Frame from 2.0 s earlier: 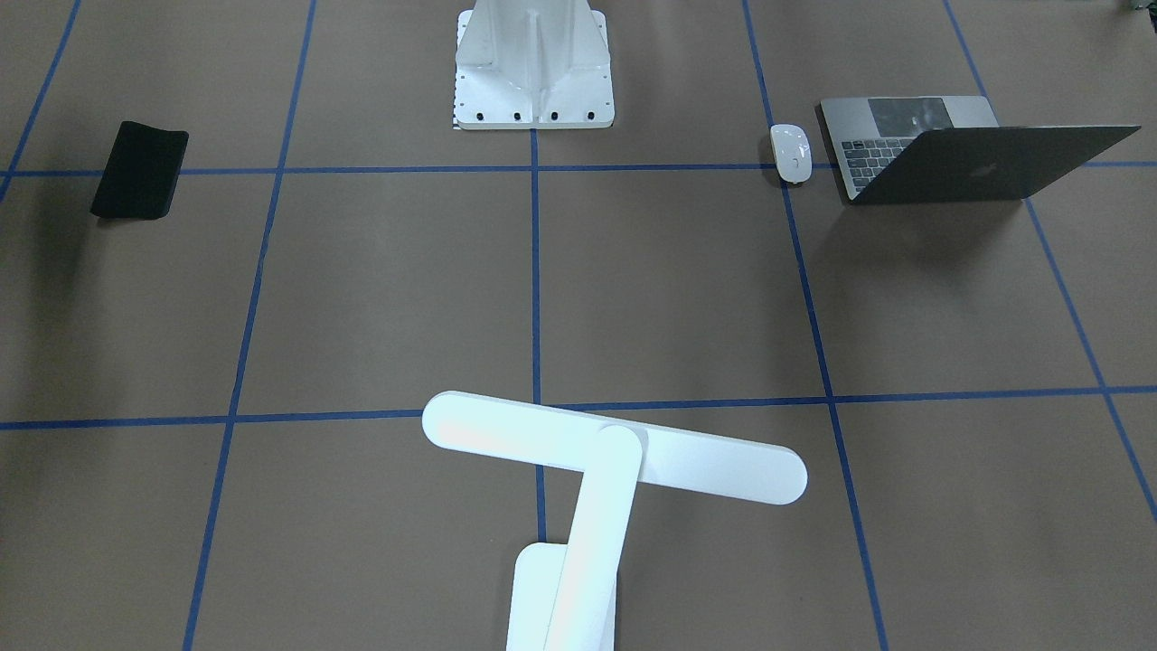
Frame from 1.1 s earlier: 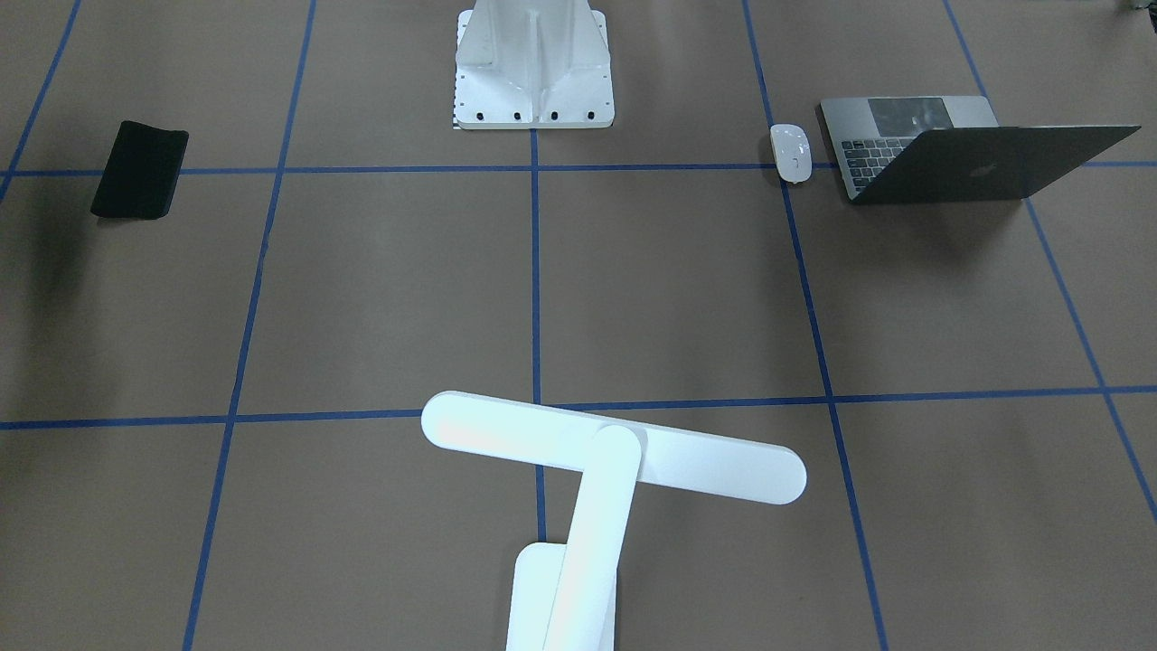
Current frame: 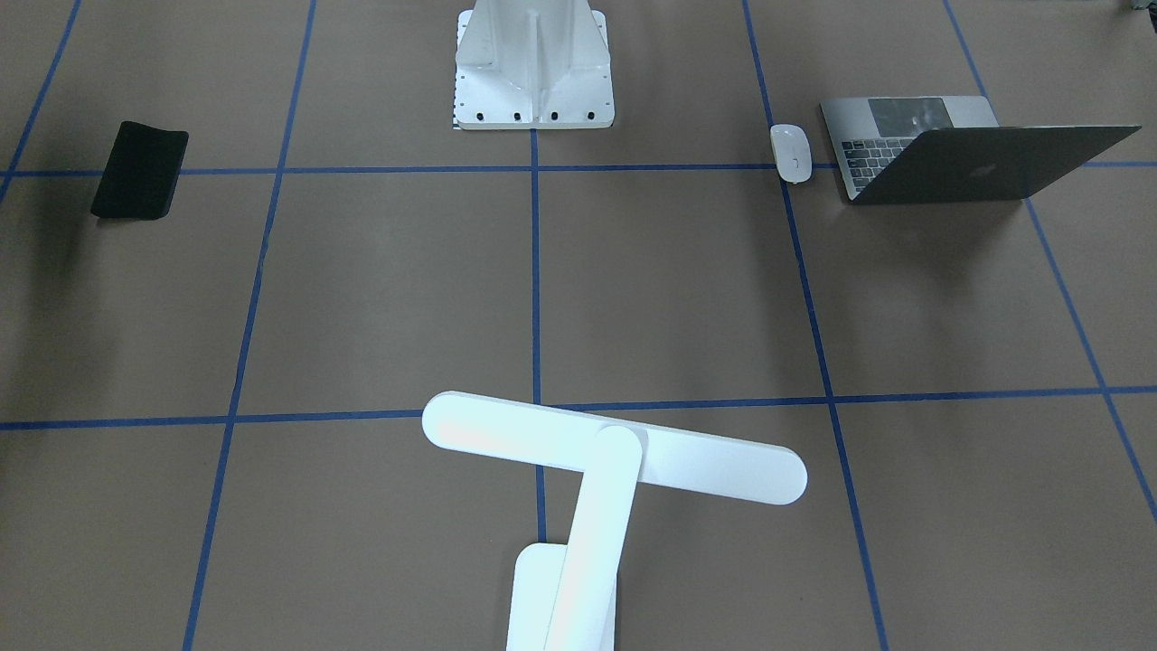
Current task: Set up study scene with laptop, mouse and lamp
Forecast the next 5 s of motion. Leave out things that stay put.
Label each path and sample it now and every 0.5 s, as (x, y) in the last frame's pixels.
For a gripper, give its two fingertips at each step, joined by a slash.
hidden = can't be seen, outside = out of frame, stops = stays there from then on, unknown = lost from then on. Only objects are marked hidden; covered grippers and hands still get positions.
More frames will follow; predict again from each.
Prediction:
grey laptop: (956, 154) (956, 154) (956, 154) (956, 154) (956, 154) (956, 154) (956, 154) (959, 154) (963, 154) (950, 163) (933, 196)
robot's left gripper: outside (1151, 103)/(1155, 149) (1128, 98)/(1140, 145) (1109, 99)/(1126, 148) (1085, 102)/(1097, 152) (1058, 104)/(1067, 155) (1034, 108)/(1043, 159) (1018, 112)/(1026, 158) (1012, 138)/(1012, 142) (992, 141)/(992, 144) (977, 177)/(977, 180)

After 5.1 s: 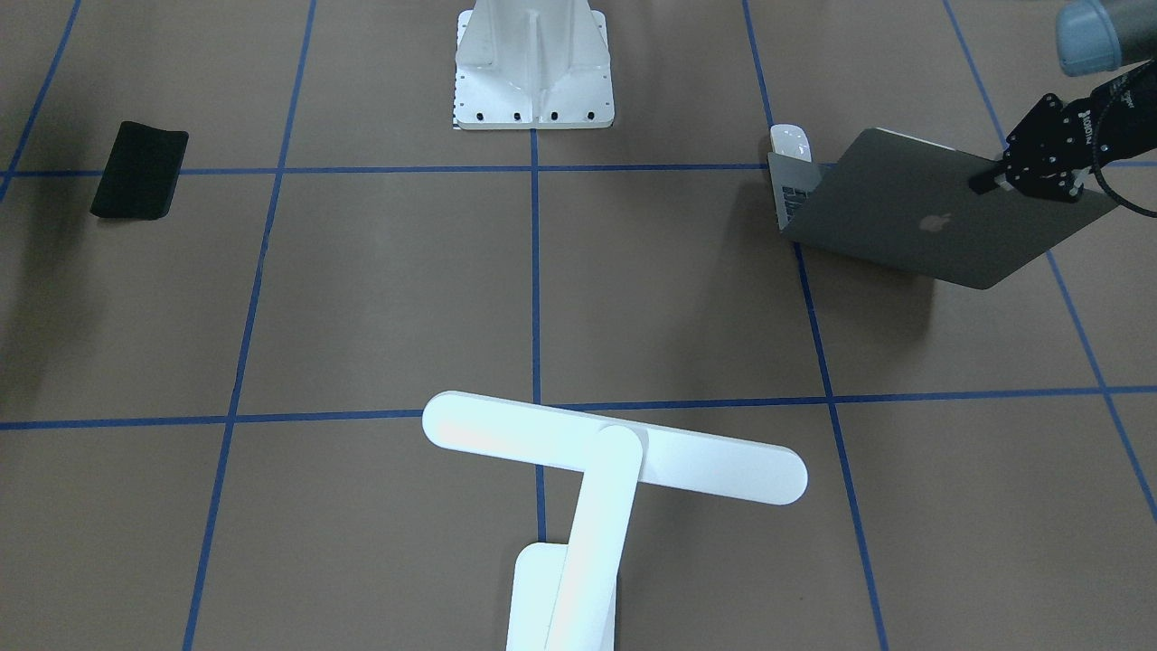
grey laptop: (929, 206) (896, 246) (844, 278) (785, 320) (729, 374) (672, 427) (661, 441) (657, 449) stops
robot's left gripper: (971, 185)/(971, 189) (942, 226)/(942, 230) (890, 251)/(890, 255) (784, 294)/(784, 298) (688, 346)/(689, 350) (672, 412)/(673, 415) (661, 440)/(661, 444) (656, 441)/(656, 449) (692, 373)/(692, 428) (799, 296)/(783, 339) (911, 284)/(873, 308)

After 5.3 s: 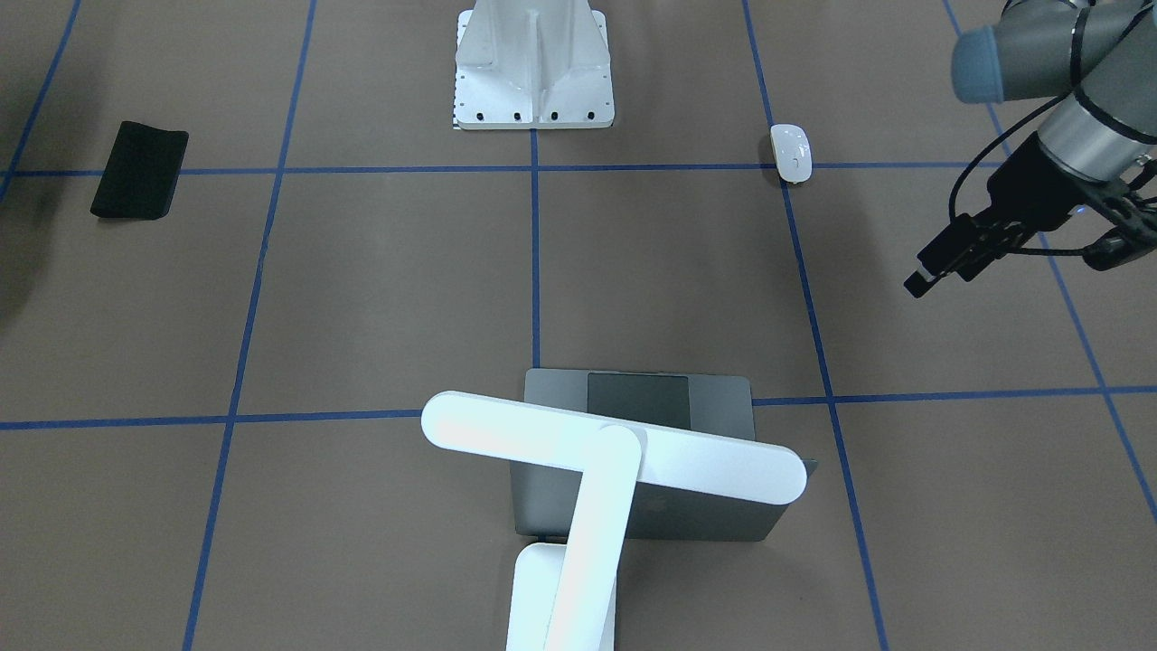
black mouse pad: (139, 170) (139, 170) (139, 170) (139, 170) (139, 170) (139, 170) (139, 170) (151, 169) (165, 168) (171, 207) (177, 250)
robot's left gripper: (958, 278)/(911, 292) (1005, 262)/(953, 265) (1008, 259)/(955, 259) (1010, 258)/(957, 256) (1020, 257)/(966, 253) (1024, 257)/(969, 253) (1025, 257)/(970, 252) (1026, 257)/(970, 252) (1033, 259)/(977, 253) (1063, 265)/(1006, 256) (1100, 274)/(1044, 265)
robot's right gripper: outside (32, 200)/outside (77, 182)/(39, 193) (96, 170)/(56, 180) (119, 166)/(78, 174) (137, 165)/(94, 174) (143, 168)/(99, 175) (142, 172)/(113, 177) (134, 174)/(134, 175) (147, 192)/(146, 192) (155, 237)/(154, 237)

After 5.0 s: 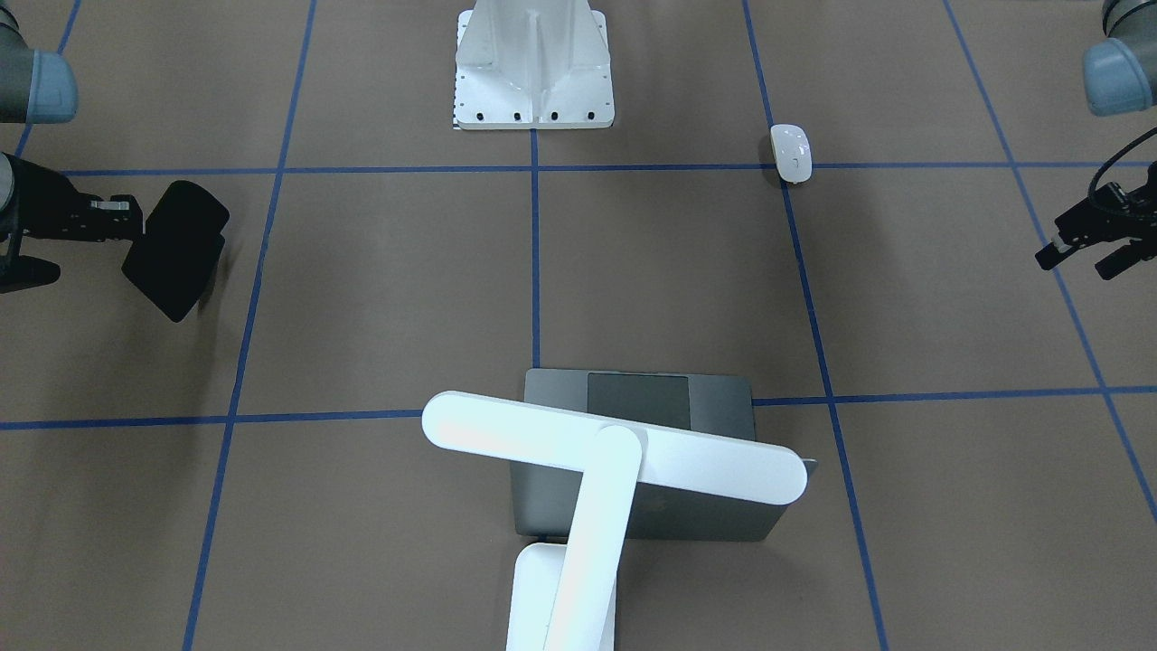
black mouse pad: (177, 250) (185, 286) (225, 301) (282, 306) (343, 304) (391, 325) (423, 376) (437, 400) stops
robot's left gripper: (1099, 274)/(1043, 265) outside/(1103, 280) outside/(1121, 272) outside/(1121, 265) outside/(1121, 262) outside/(1121, 261) outside/(1121, 261) outside/(1120, 262) (1152, 259)/(1096, 263) (1049, 228)/(997, 234) (951, 192)/(898, 199)
robot's right gripper: (155, 236)/(154, 236) (170, 276)/(169, 276) (185, 289)/(183, 289) (274, 281)/(273, 281) (347, 270)/(345, 270) (394, 286)/(393, 286) (406, 309)/(386, 307) (412, 315)/(337, 309) (317, 310)/(234, 306) (212, 305)/(129, 306) (92, 284)/(7, 296)

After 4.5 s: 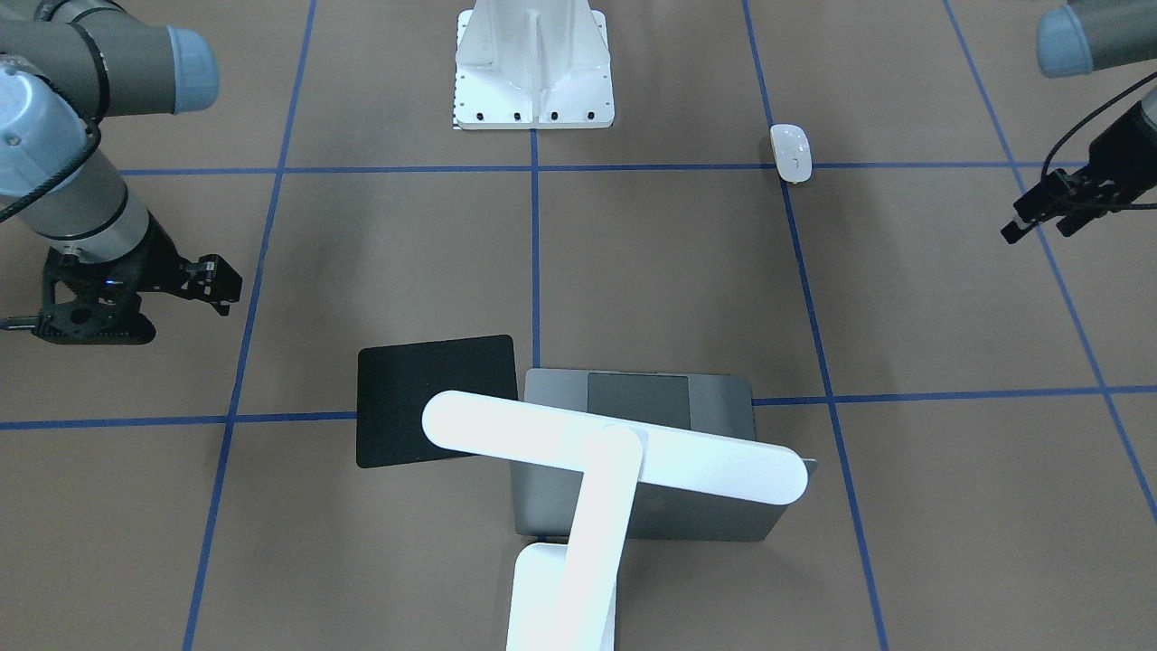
white computer mouse: (790, 152) (790, 152) (790, 152) (790, 152) (790, 152) (790, 152) (774, 152) (749, 152) (672, 184) (582, 239) (499, 299)
robot's left gripper: (1059, 232)/(1007, 238) (961, 195)/(908, 201) (876, 176)/(823, 182) (833, 159)/(780, 161) (821, 148)/(769, 149) (811, 145)/(766, 146) (803, 147)/(770, 147) (771, 144)/(737, 140) (691, 181)/(655, 171) (592, 239)/(552, 230) (516, 298)/(473, 294)
robot's right gripper: (224, 306)/(142, 307) (101, 287)/(16, 297) (49, 270)/outside (40, 268)/outside (36, 269)/outside (34, 270)/outside (32, 271)/outside (28, 273)/outside (27, 275)/outside (27, 279)/outside (24, 282)/outside

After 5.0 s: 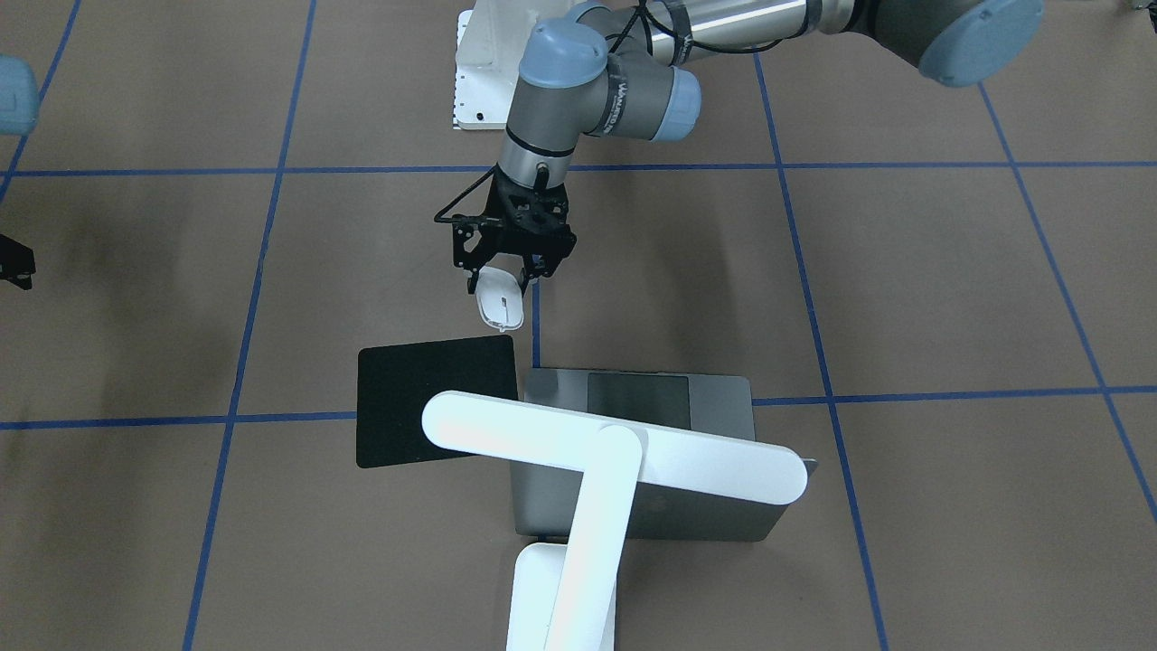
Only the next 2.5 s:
white computer mouse: (499, 298) (485, 326) (471, 354) (457, 382) stops
robot's left gripper: (517, 297)/(475, 293) (483, 349)/(439, 347) (485, 367)/(436, 367) (499, 340)/(432, 335) (632, 267)/(562, 260) (789, 285)/(718, 281)
robot's right gripper: (24, 282)/outside (18, 279)/outside (14, 281)/outside outside outside outside

